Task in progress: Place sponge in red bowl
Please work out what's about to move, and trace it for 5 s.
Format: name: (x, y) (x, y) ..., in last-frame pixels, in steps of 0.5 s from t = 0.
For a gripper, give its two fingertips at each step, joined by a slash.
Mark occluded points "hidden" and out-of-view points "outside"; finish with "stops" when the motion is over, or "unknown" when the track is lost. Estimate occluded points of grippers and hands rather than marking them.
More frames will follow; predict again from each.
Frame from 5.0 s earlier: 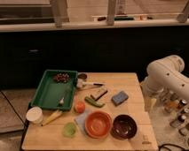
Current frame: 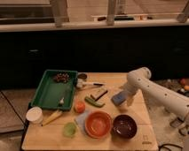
blue sponge: (120, 98) (120, 99) (120, 100) (120, 101) (121, 102) (121, 103) (121, 103) (122, 104) (122, 105) (122, 106) (123, 107)
robot's right gripper: (129, 106)/(120, 90) (128, 107)/(120, 92) (127, 108)/(120, 92) (127, 108)/(120, 94) (127, 108)/(120, 94) (125, 105)/(122, 98) (124, 102)/(123, 100) (125, 102)/(124, 100) (126, 102)/(125, 101) (127, 104)/(126, 102) (128, 106)/(127, 104)

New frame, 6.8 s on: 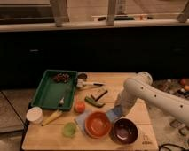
blue sponge: (115, 113) (110, 116) (105, 118) (101, 122) (98, 124) stops
robot's right gripper: (120, 111)/(118, 109) (115, 113)/(114, 111) (111, 115)/(109, 113) (108, 121)/(101, 116) (111, 126)/(93, 114) stops

